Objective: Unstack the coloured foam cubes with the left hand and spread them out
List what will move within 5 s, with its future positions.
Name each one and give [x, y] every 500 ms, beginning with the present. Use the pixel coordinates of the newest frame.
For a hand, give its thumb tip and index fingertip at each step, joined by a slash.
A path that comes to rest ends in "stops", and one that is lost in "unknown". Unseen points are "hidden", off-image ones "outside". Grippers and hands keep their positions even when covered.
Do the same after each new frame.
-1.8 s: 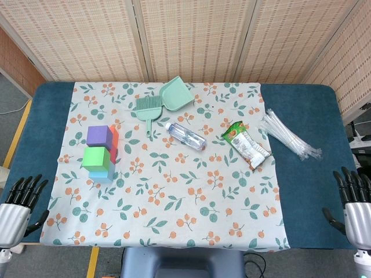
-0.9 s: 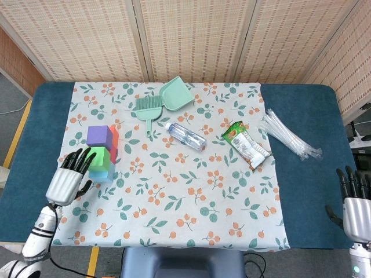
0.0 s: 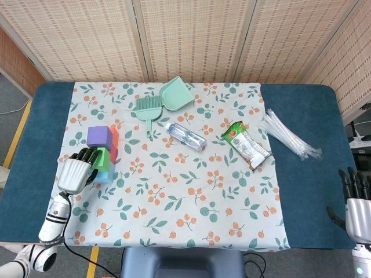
green foam cube: [96, 159] [97, 160] [95, 161] [74, 167] [66, 178] [63, 182] stops
purple foam cube: [100, 138] [99, 138] [99, 138] [99, 138] [99, 138] [99, 138] [99, 138] [98, 138] [84, 137] [66, 142] [69, 149]
left robot hand: [96, 170]/[100, 151] [93, 168]/[96, 153] [90, 169]/[93, 155] [68, 174]/[71, 160] [62, 178]/[64, 167] [69, 172]/[69, 151] [89, 158]/[89, 129] [99, 150]/[99, 124] [86, 147]/[84, 125] [67, 152]/[63, 127] [69, 162]/[66, 133]
right robot hand: [328, 208]/[340, 170] [328, 209]/[339, 171] [327, 209]/[338, 172] [323, 211]/[333, 174] [323, 211]/[333, 174] [323, 211]/[333, 174] [325, 210]/[336, 173] [327, 209]/[337, 171] [326, 209]/[336, 172] [324, 211]/[332, 173] [320, 212]/[328, 175]

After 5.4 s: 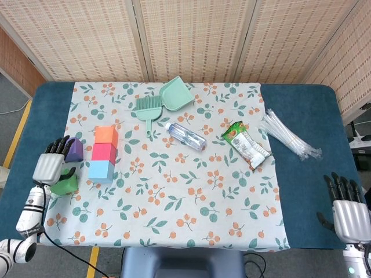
light blue foam cube: [101, 171] [106, 171] [114, 171] [118, 171] stops
pink-red foam cube: [104, 154] [104, 154] [104, 154] [104, 154] [104, 154] [104, 154] [103, 154] [99, 154] [85, 158] stops
left robot hand: [74, 168]/[74, 140] [91, 170]/[95, 143] [122, 187]/[130, 160] [133, 188]/[141, 160] [130, 175]/[135, 147] [130, 170]/[135, 144] [122, 168]/[125, 141] [110, 172]/[107, 142] [84, 177]/[77, 147] [71, 194]/[65, 164] [57, 212]/[53, 180]

